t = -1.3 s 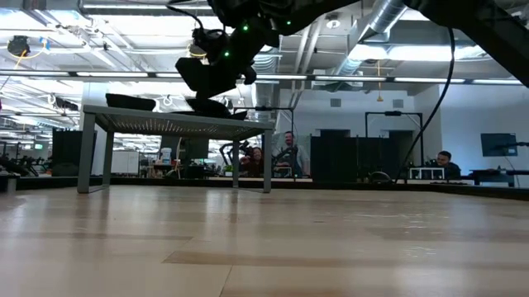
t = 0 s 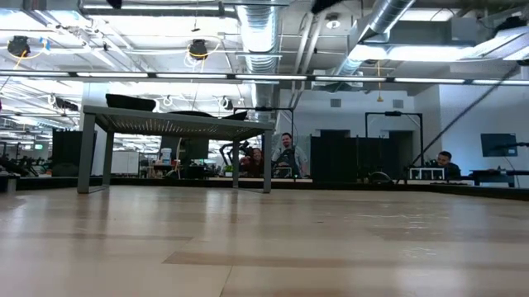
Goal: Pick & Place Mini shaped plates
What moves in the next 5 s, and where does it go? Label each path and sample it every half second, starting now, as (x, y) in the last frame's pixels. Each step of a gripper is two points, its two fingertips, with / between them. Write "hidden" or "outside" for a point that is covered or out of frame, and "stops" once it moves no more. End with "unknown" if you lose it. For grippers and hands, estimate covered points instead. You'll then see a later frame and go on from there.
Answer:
robot's left gripper: outside outside (122, 7)/(122, 7) (128, 28)/(127, 27) stops
robot's right gripper: (308, 9)/(308, 10) (371, 32)/(371, 32) (412, 38)/(412, 38) (428, 39)/(427, 39) (428, 56)/(427, 57) (422, 68)/(421, 68) stops

